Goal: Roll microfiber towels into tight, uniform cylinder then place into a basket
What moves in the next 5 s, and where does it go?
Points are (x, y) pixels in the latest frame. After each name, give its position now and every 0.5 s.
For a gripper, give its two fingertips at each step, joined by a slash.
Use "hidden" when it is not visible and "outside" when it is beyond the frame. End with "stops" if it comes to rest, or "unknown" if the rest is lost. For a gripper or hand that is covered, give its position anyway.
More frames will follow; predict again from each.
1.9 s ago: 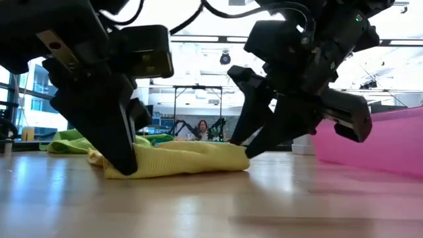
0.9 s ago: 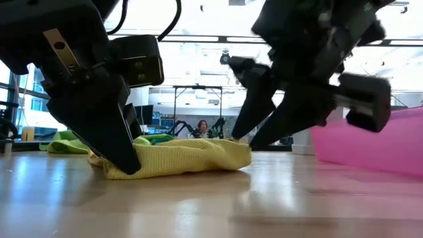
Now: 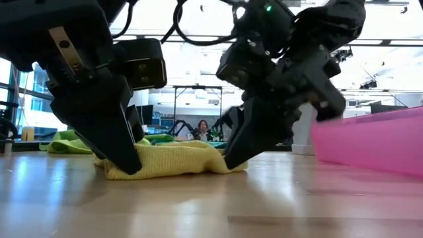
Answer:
yellow microfiber towel: (168, 159) (171, 149) (151, 156) stops
robot's left gripper: (127, 160)/(127, 160) (107, 123)/(107, 122) (118, 117)/(118, 116) (99, 148)/(99, 148) (97, 153)/(97, 153) stops
robot's right gripper: (234, 177)/(233, 177) (242, 144)/(242, 144) (216, 156)/(216, 156) (205, 156)/(205, 156) (213, 103)/(205, 108) (214, 146)/(203, 141) (215, 130)/(203, 125) (213, 155)/(203, 148) (211, 142)/(204, 135) (210, 138)/(202, 132) (207, 147)/(201, 141)

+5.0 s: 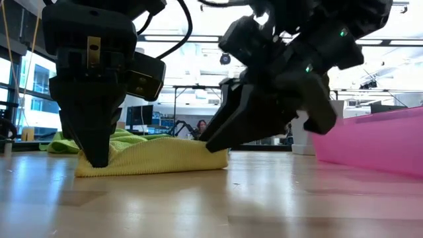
yellow microfiber towel: (152, 157) (151, 159) (154, 159) (158, 157) (164, 155) (167, 154) (168, 155) stops
robot's left gripper: (96, 154)/(96, 154) (98, 152)/(98, 152) (97, 150)/(96, 146) (69, 137)/(60, 130) (128, 82)/(117, 75) (128, 136)/(118, 139) (140, 126)/(127, 134) (126, 151)/(112, 160) (112, 161)/(112, 162) stops
robot's right gripper: (207, 147)/(201, 141) (207, 162)/(202, 156) (213, 167)/(212, 167) (223, 167)/(223, 167) (226, 159)/(226, 159) (227, 157)/(227, 157) (227, 158)/(227, 158) (227, 159)/(227, 159) (226, 124)/(220, 136) (230, 137)/(214, 128) (229, 161)/(214, 149)

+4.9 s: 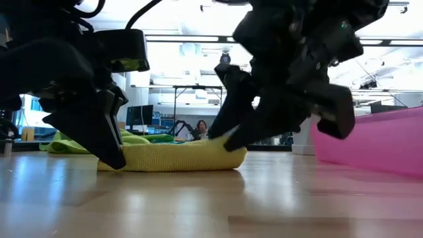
yellow microfiber towel: (172, 156) (164, 159) (164, 159) (149, 157) (132, 155) (132, 155) (132, 155) (129, 157) (124, 157) stops
robot's left gripper: (112, 161)/(111, 162) (107, 160)/(106, 160) (95, 152)/(94, 151) (86, 144)/(86, 143) (72, 150)/(73, 149) (73, 151)/(73, 150) (73, 151)/(73, 150) (73, 151)/(73, 150) (73, 151)/(74, 150) (74, 151)/(74, 150) (72, 146)/(72, 145)
robot's right gripper: (226, 148)/(212, 138) (223, 170)/(216, 163) (225, 162)/(224, 162) (210, 166)/(210, 166) (208, 141)/(204, 149) (230, 139)/(220, 137) (192, 145)/(186, 140) (187, 163)/(182, 156) (187, 165)/(176, 149) (179, 169)/(171, 154) (179, 170)/(179, 169)

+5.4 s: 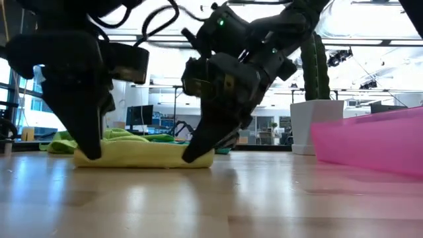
yellow microfiber towel: (143, 155) (157, 151) (158, 151) (159, 152) (160, 153) (160, 152) (160, 151) (160, 152) (162, 157) stops
robot's left gripper: (92, 142)/(91, 141) (101, 116)/(94, 113) (120, 94)/(112, 90) (130, 96)/(114, 92) (123, 136)/(111, 143) (124, 134)/(114, 141) (138, 90)/(125, 92) (127, 107)/(113, 110) (129, 143)/(116, 154) (114, 157)/(108, 161) (111, 159)/(109, 160)
robot's right gripper: (202, 182)/(202, 182) (218, 174)/(219, 175) (217, 172)/(217, 173) (216, 173)/(217, 174) (215, 174)/(216, 175) (214, 174)/(215, 175) (215, 174)/(215, 175) (215, 174)/(215, 175) (215, 174)/(215, 175) (216, 130)/(212, 140) (227, 124)/(215, 122)

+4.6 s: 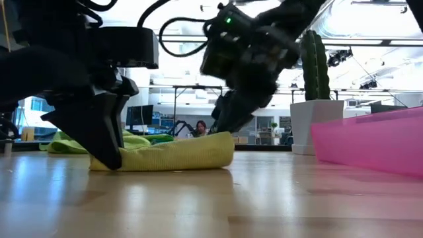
yellow microfiber towel: (163, 155) (163, 155) (163, 155) (164, 156) (164, 158) (163, 158) (163, 158) (164, 158) (168, 155) (177, 150) (195, 150)
robot's left gripper: (111, 159)/(110, 160) (112, 159)/(110, 160) (113, 159)/(112, 160) (123, 158)/(122, 159) (124, 159)/(123, 159) (123, 159)/(122, 160) (125, 158)/(124, 158) (135, 149)/(133, 150) (130, 146)/(128, 147) (140, 104)/(135, 106) (171, 82)/(167, 83)
robot's right gripper: (228, 124)/(221, 134) (221, 120)/(211, 117) (225, 135)/(208, 130) (223, 156)/(208, 146) (216, 169)/(205, 157) (216, 160)/(206, 150) (212, 162)/(204, 152) (218, 169)/(215, 165) (222, 171)/(222, 171) (233, 166)/(233, 166) (242, 160)/(242, 161)

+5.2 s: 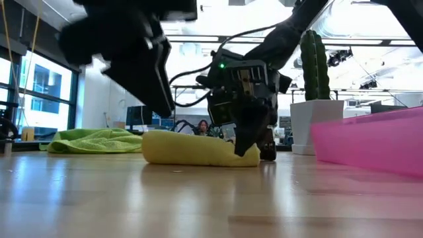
yellow microfiber towel: (200, 149) (204, 151) (197, 153) (190, 155) (186, 157) (186, 157) (188, 157) (187, 156) (184, 151) (177, 157) (176, 155)
robot's left gripper: (174, 97)/(171, 101) (174, 127)/(171, 134) (156, 142)/(153, 141) (143, 153)/(143, 152) (134, 152)/(134, 151) (141, 150)/(141, 149) (144, 149)/(144, 148) (141, 146)/(140, 145) (125, 108)/(125, 105) (123, 144)/(123, 141) (123, 148)/(123, 146)
robot's right gripper: (245, 162)/(245, 163) (245, 166)/(246, 167) (244, 166)/(244, 166) (251, 130)/(244, 142) (255, 136)/(245, 135) (256, 131)/(241, 130) (241, 133)/(226, 131) (237, 163)/(231, 160) (239, 153)/(238, 153) (222, 157)/(222, 158) (248, 108)/(234, 113)

